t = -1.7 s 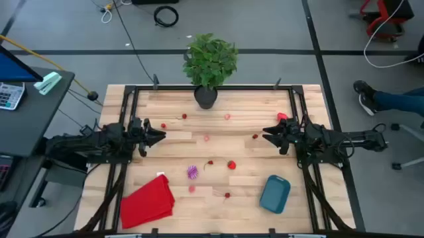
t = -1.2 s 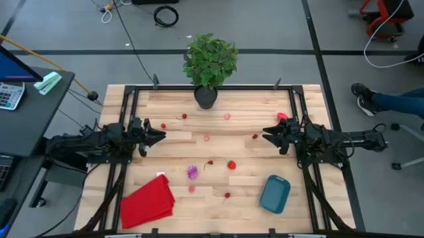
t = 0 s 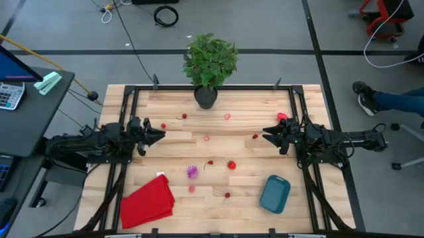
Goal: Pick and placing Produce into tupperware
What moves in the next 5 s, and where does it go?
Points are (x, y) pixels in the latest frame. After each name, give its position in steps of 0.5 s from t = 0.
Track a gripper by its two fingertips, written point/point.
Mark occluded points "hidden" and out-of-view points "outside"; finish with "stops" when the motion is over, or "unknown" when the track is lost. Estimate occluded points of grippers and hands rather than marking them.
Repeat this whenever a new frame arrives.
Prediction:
robot's left gripper: (166, 133)/(165, 136) (146, 114)/(145, 116) (166, 103)/(167, 105) (184, 105)/(184, 106) (194, 96)/(194, 97) (193, 88)/(193, 89) stops
robot's right gripper: (262, 135)/(263, 129) (262, 135)/(263, 129) (263, 131)/(263, 126) (268, 122)/(266, 120) (269, 117)/(268, 116) (263, 116)/(264, 116) (266, 111)/(268, 106) (276, 130)/(285, 122) (279, 126)/(290, 118) (278, 121)/(289, 114) (274, 123)/(285, 116)

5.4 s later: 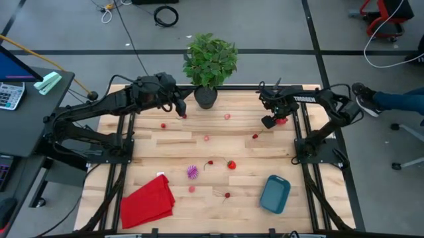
pinkish-red toy fruit: (282, 119) (282, 120) (277, 129) (282, 152) (286, 175) (281, 187) (278, 190) (276, 193) stops
robot's left gripper: (192, 89)/(193, 90) (192, 89)/(193, 90) (192, 89)/(193, 90) (192, 89)/(193, 90) (192, 89)/(193, 90) (192, 89)/(193, 90) (192, 89)/(193, 90) (191, 124)/(191, 125) (187, 163)/(190, 171) (187, 170)/(193, 180) (195, 169)/(200, 180)
robot's right gripper: (275, 124)/(285, 116) (277, 124)/(286, 118) (274, 128)/(282, 124) (271, 156)/(278, 154) (282, 182)/(289, 176) (275, 193)/(282, 186) (273, 194)/(282, 186) (264, 181)/(271, 175) (256, 163)/(262, 155) stops

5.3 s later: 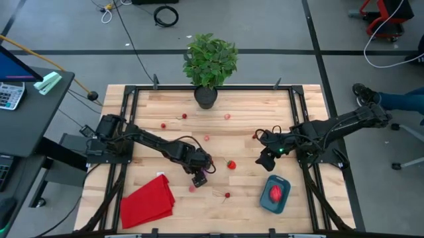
purple striped toy onion: (203, 172) (205, 172) (206, 172) (210, 173) (216, 174) (222, 175) (256, 194) (256, 190) stops
dark red cherry with stem: (227, 195) (227, 195) (227, 195) (227, 195) (227, 195) (227, 195) (218, 216) (217, 218) (220, 209) stops
robot's left gripper: (197, 170)/(202, 179) (199, 169)/(206, 178) (200, 167)/(206, 176) (202, 168)/(207, 175) (204, 168)/(209, 175) (219, 175)/(223, 181) (234, 178)/(236, 184) (242, 178)/(244, 187) (262, 186)/(262, 198) (256, 179)/(255, 191) (255, 184)/(254, 196)
robot's right gripper: (255, 162)/(261, 153) (255, 161)/(260, 152) (255, 161)/(260, 152) (255, 161)/(260, 152) (255, 161)/(260, 152) (258, 162)/(263, 153) (273, 161)/(278, 152) stops

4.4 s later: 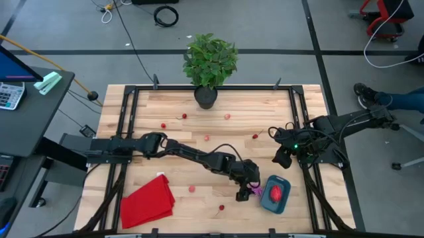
purple striped toy onion: (256, 190) (257, 190) (258, 190) (260, 190) (262, 190) (268, 190) (279, 191) (282, 193) (276, 200) stops
robot's left gripper: (256, 181)/(255, 193) (255, 183)/(254, 195) (257, 183)/(257, 195) (256, 184)/(256, 195) (259, 185)/(258, 194) (264, 186)/(264, 194) (275, 186)/(274, 196) (279, 190)/(278, 199) (272, 195)/(271, 204) stops
robot's right gripper: (272, 161)/(277, 152) (272, 161)/(277, 152) (271, 159)/(276, 150) (271, 159)/(276, 150) (271, 159)/(276, 150) (272, 159)/(277, 150) (282, 158)/(288, 148) (281, 158)/(287, 148) (280, 158)/(287, 150) (305, 179)/(311, 174) (311, 196)/(311, 195)

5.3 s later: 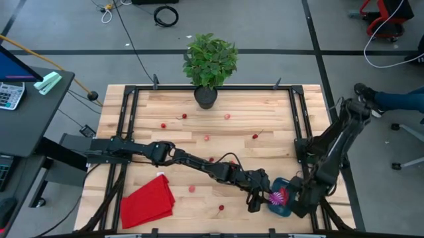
pinkish-red toy fruit: (283, 195) (282, 194) (271, 188) (271, 183) (270, 180) (270, 180) hidden hidden hidden hidden hidden
purple striped toy onion: (276, 198) (276, 198) (268, 193) (265, 191) stops
teal tupperware container: (282, 197) (280, 196) (270, 188) (267, 186) stops
robot's left gripper: (273, 193)/(272, 202) (272, 193)/(272, 202) (263, 190)/(264, 199) (260, 178)/(262, 188) (239, 175)/(241, 182) (227, 158)/(228, 166) (228, 152)/(225, 162) (230, 155)/(227, 165) (229, 157)/(226, 166) (228, 158)/(226, 163) (227, 161)/(227, 161)
robot's right gripper: (307, 207)/(307, 207) (293, 206)/(293, 206) (279, 198)/(279, 198) (278, 197)/(278, 196) (282, 196)/(282, 196) (274, 197)/(274, 193) (261, 185)/(262, 178) (259, 182)/(261, 175) stops

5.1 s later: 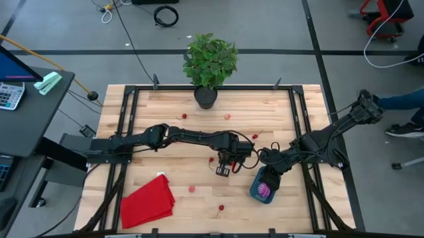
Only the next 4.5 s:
red strawberry: (232, 166) (241, 178) (258, 189) (262, 188) (258, 188) stops
robot's left gripper: (227, 161)/(227, 161) (237, 178)/(237, 178) (257, 191)/(257, 191) (259, 189)/(259, 189) (259, 185)/(259, 186) (260, 170)/(260, 172) (258, 133)/(261, 140) (260, 131)/(263, 138) (259, 125)/(261, 132) (259, 128)/(262, 135)
robot's right gripper: (259, 181)/(260, 174) (282, 187)/(284, 180) (290, 193)/(291, 185) (288, 191)/(289, 184) (286, 190)/(287, 182) (285, 189)/(287, 182) (275, 180)/(280, 174) (269, 172)/(275, 168) (267, 168)/(273, 165) (266, 167)/(272, 164)

